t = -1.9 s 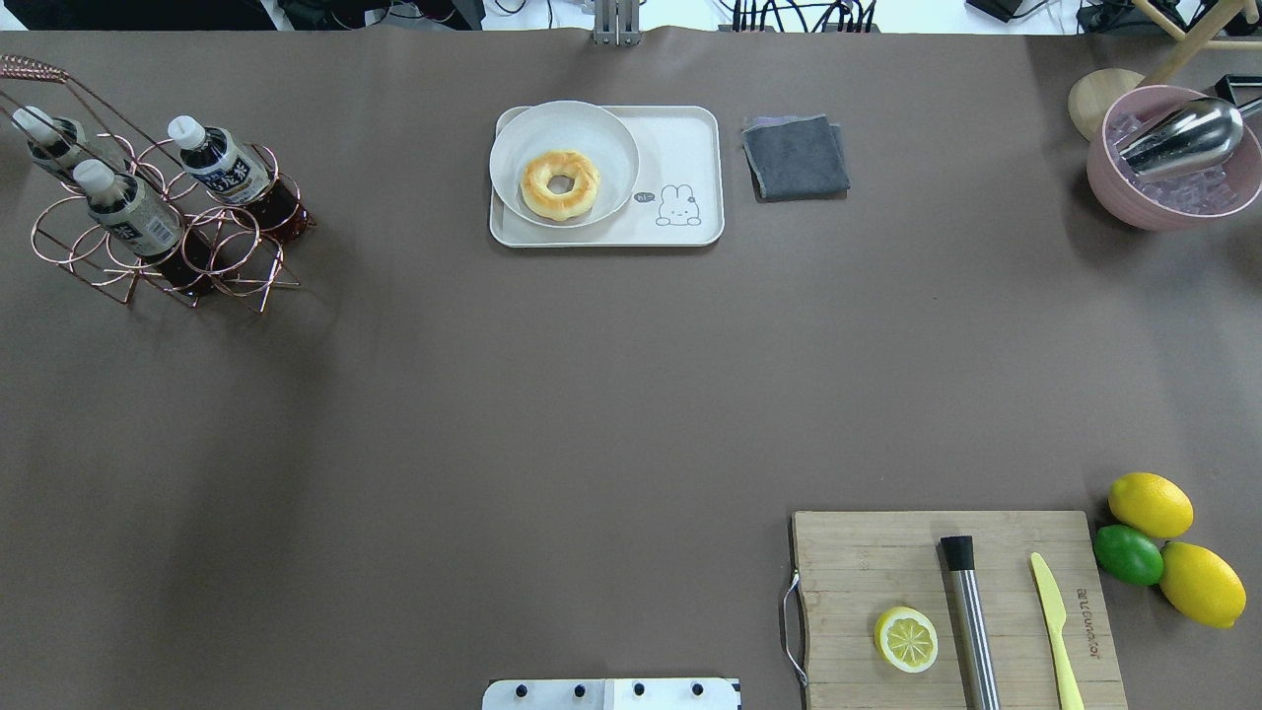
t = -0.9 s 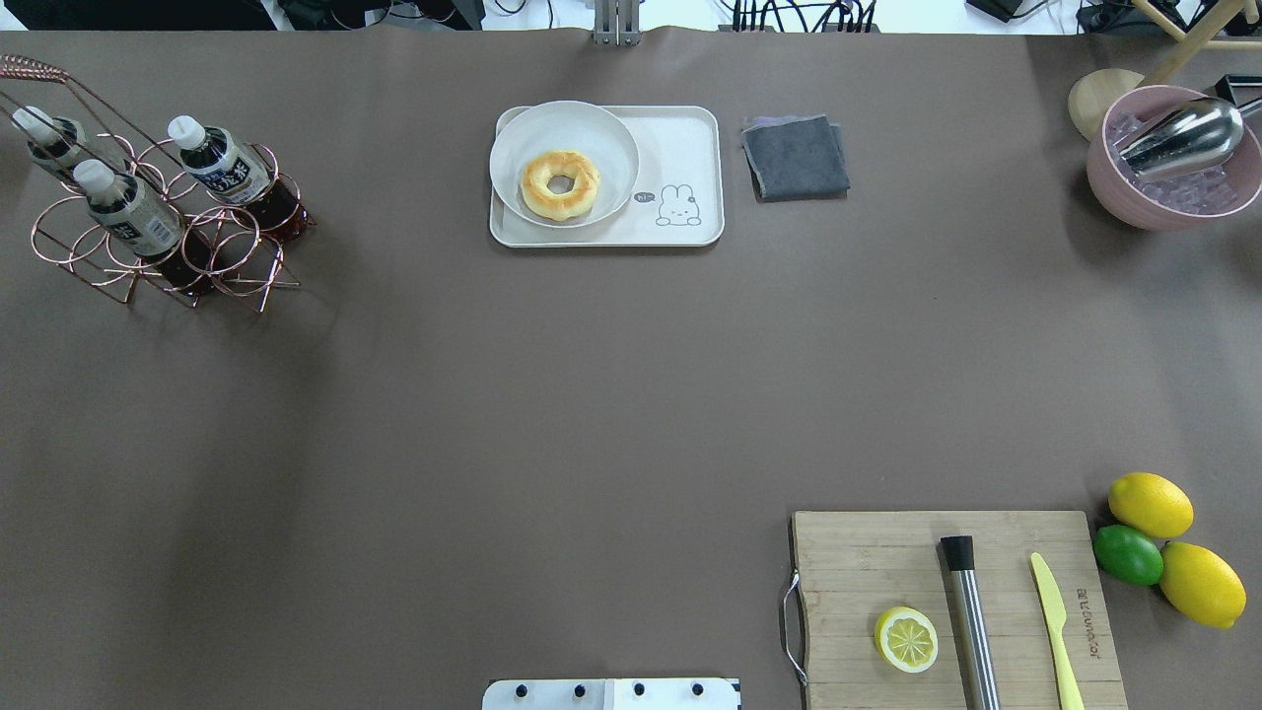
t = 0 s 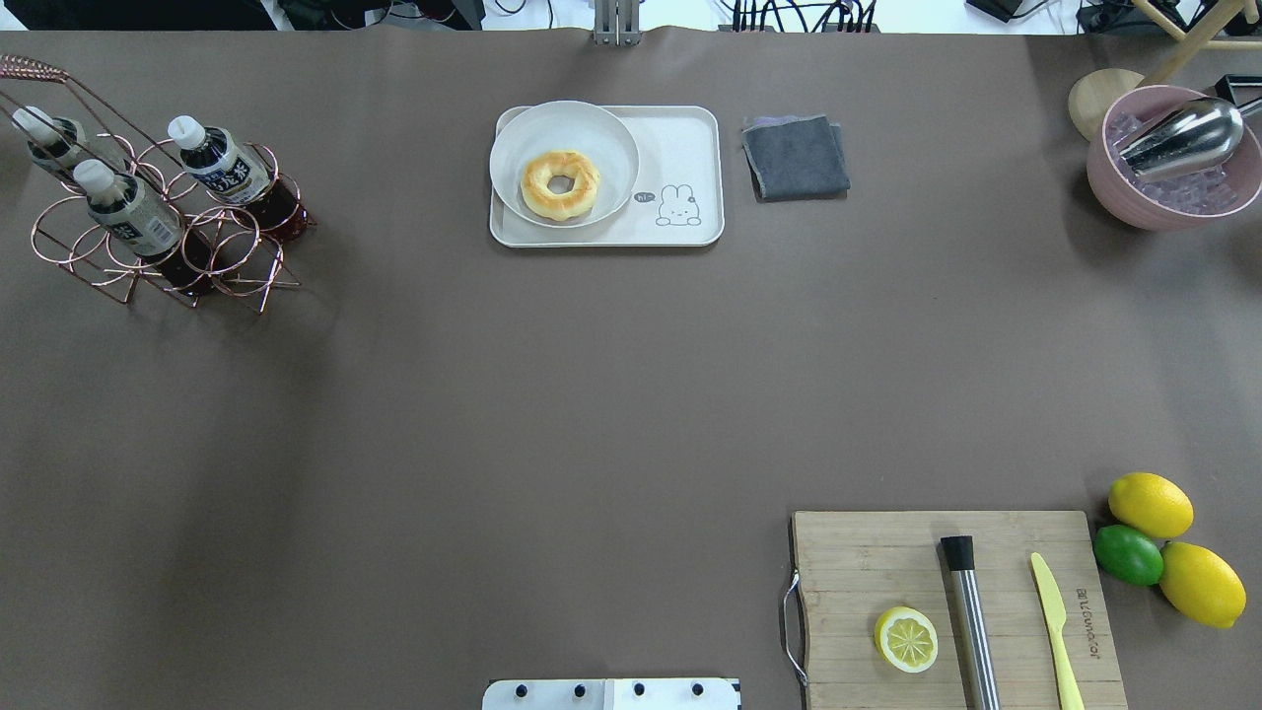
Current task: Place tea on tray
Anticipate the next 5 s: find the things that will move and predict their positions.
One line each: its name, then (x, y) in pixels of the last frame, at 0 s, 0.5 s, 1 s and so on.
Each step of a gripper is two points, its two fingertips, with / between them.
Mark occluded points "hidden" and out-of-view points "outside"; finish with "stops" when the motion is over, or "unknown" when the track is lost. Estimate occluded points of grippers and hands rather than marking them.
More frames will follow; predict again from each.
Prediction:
robot's left gripper: outside outside outside outside outside outside outside outside (16, 206)/(89, 224) (44, 172)/(118, 188) (66, 159)/(141, 177)

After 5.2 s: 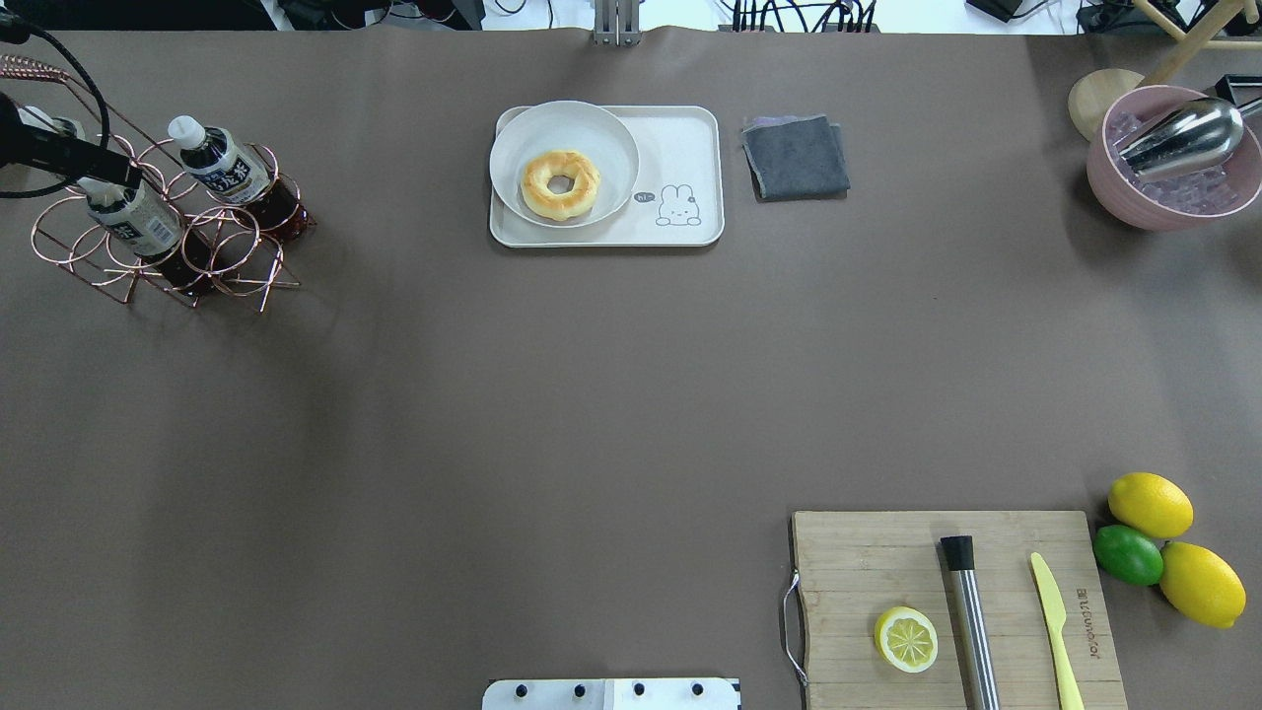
tea bottle with white cap: (148, 229) (148, 229) (148, 229) (143, 224) (124, 206) (92, 175) (108, 191) (129, 213) (164, 231) (266, 240) (381, 263)
robot's left gripper: (71, 163)/(142, 180) (75, 170)/(139, 185) (90, 175)/(129, 185) (94, 177)/(120, 183) (54, 147)/(80, 150) (1, 104)/(28, 106) outside outside (56, 149)/(91, 149) (167, 144)/(208, 144) (326, 180)/(368, 181)

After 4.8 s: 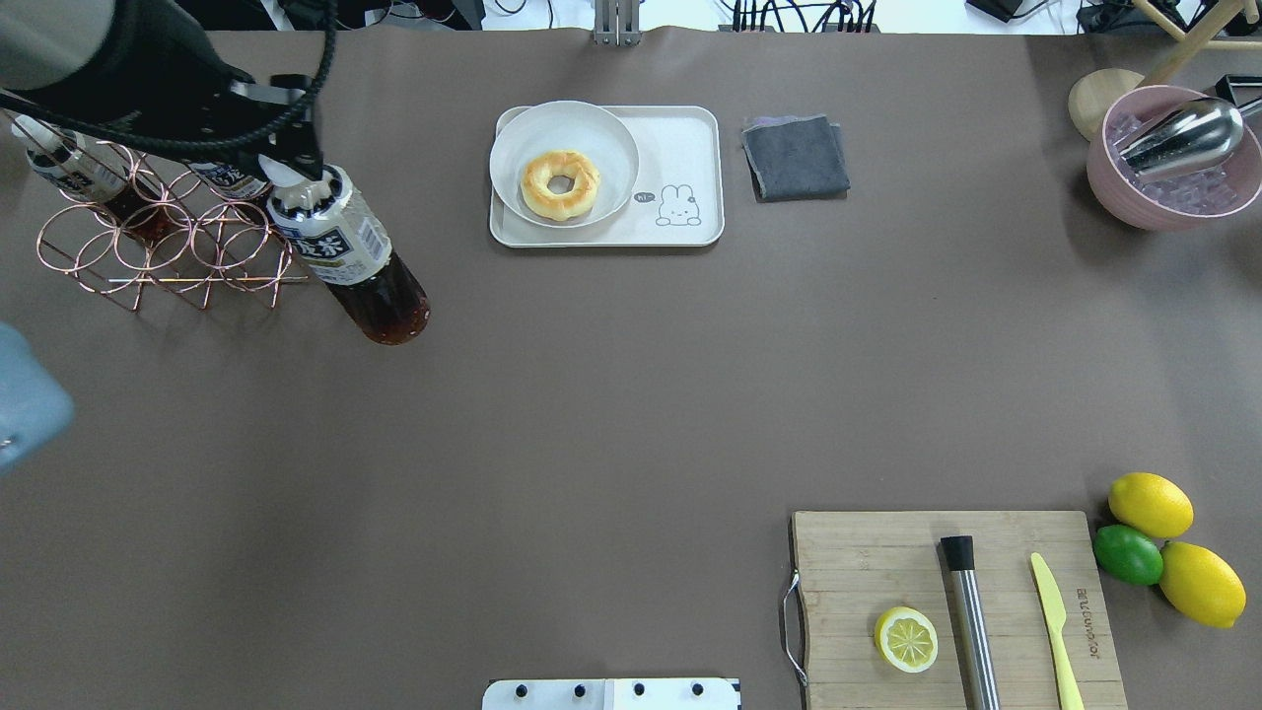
tea bottle with white cap: (349, 254) (446, 280) (545, 326) (577, 354) (597, 377) (603, 386) stops
robot's left gripper: (276, 167)/(318, 167) (405, 204)/(445, 204) (519, 260)/(557, 261) (582, 298)/(617, 299) (586, 332)/(618, 334) (576, 339)/(621, 342) (554, 326)/(648, 334) (488, 314)/(584, 322) (371, 273)/(465, 286) (162, 263)/(258, 290) outside/(9, 255)

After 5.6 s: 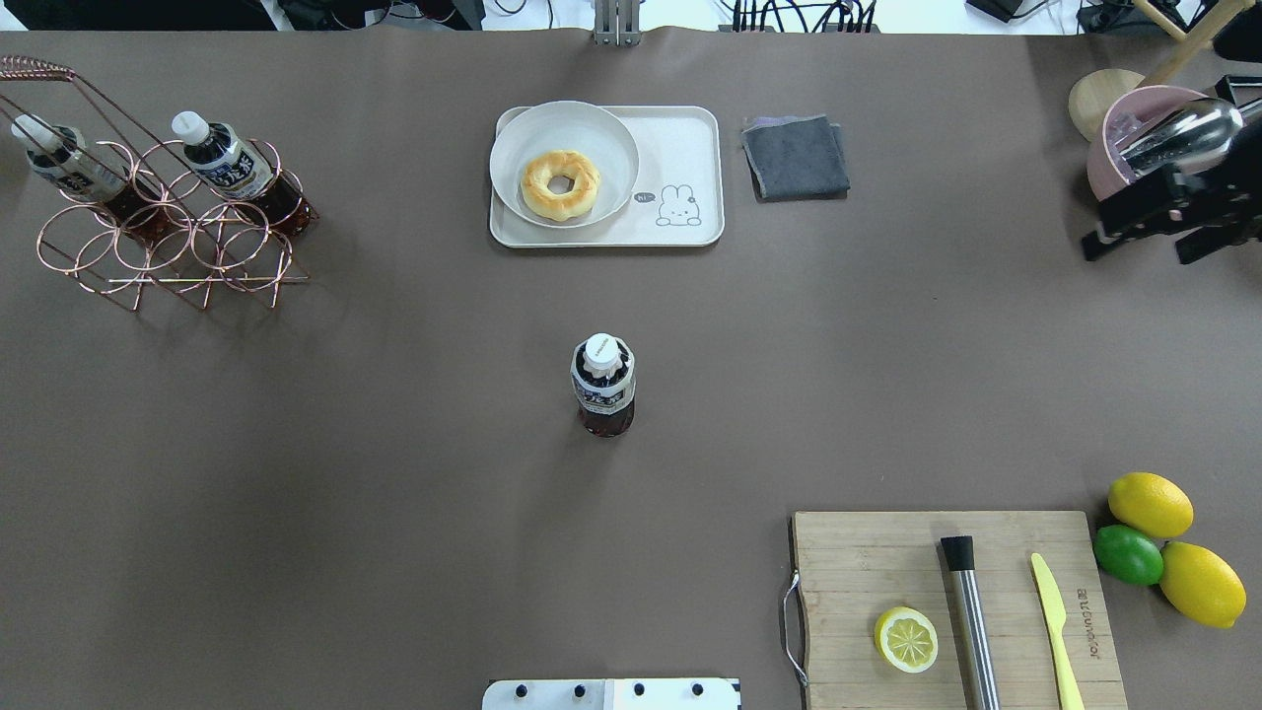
tea bottle with white cap: (603, 387) (603, 387) (603, 387) (603, 387) (603, 387) (603, 387) (605, 387) (609, 382) (607, 357) (639, 275) (711, 127)
robot's right gripper: (1090, 254)/(1175, 255) (836, 292)/(931, 306) (684, 306)/(783, 321) (589, 327)/(688, 335) (579, 342)/(673, 345) (565, 350)/(658, 353) (573, 352)/(639, 354) (590, 350)/(622, 351) (589, 297)/(623, 299) (659, 180)/(692, 181) (696, 59)/(727, 60)

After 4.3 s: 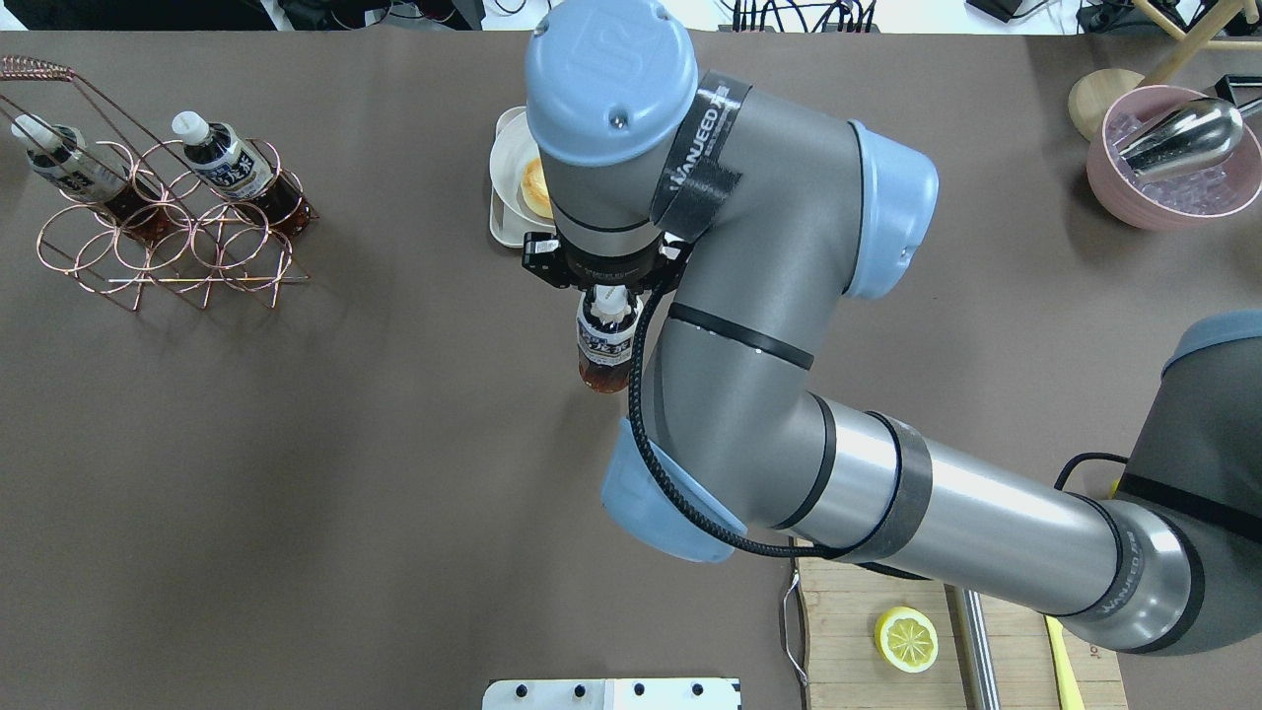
tea bottle with white cap: (607, 337) (685, 181) (707, 120) (694, 127) (686, 140) stops
robot's right gripper: (621, 234)/(655, 236) (691, 97)/(723, 98) (696, 48)/(726, 50) (677, 73)/(705, 75) (674, 85)/(702, 87) (667, 83)/(706, 86) (638, 67)/(719, 74) (659, 66)/(756, 75) (864, 157)/(968, 148) (1078, 173)/(1170, 142) outside

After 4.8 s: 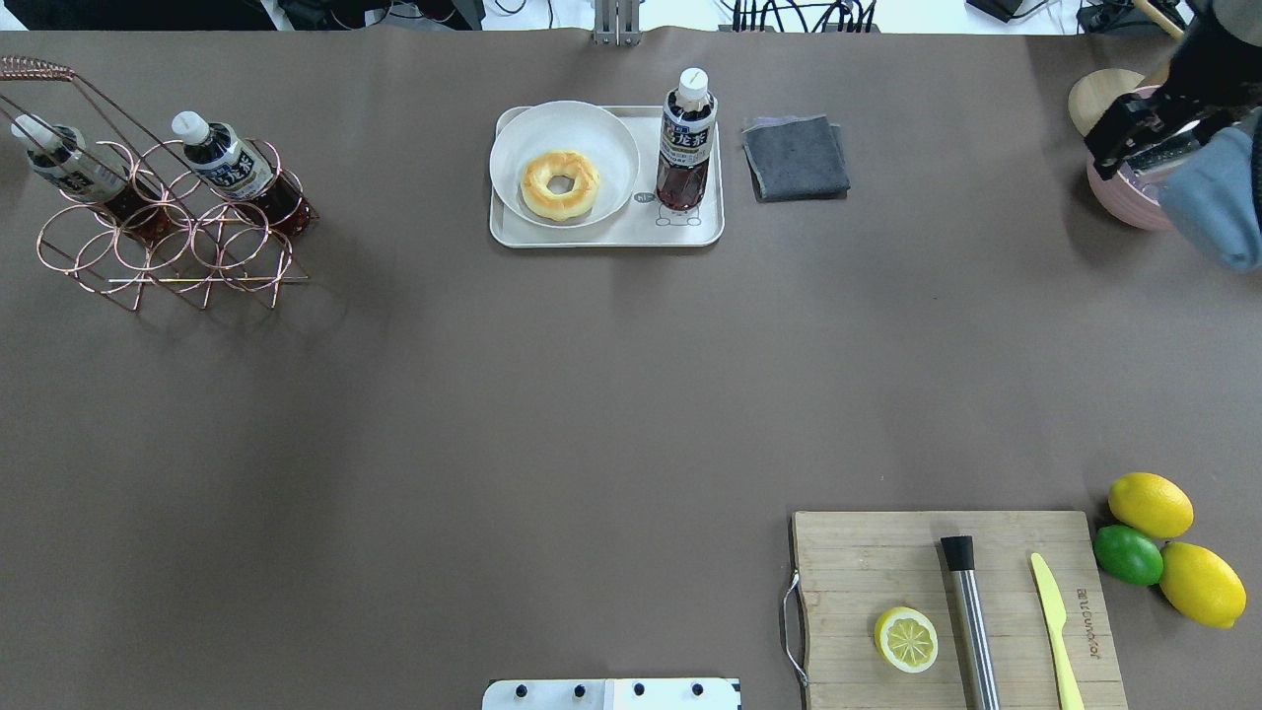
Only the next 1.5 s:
robot's right gripper: (1201, 206)/outside outside outside outside

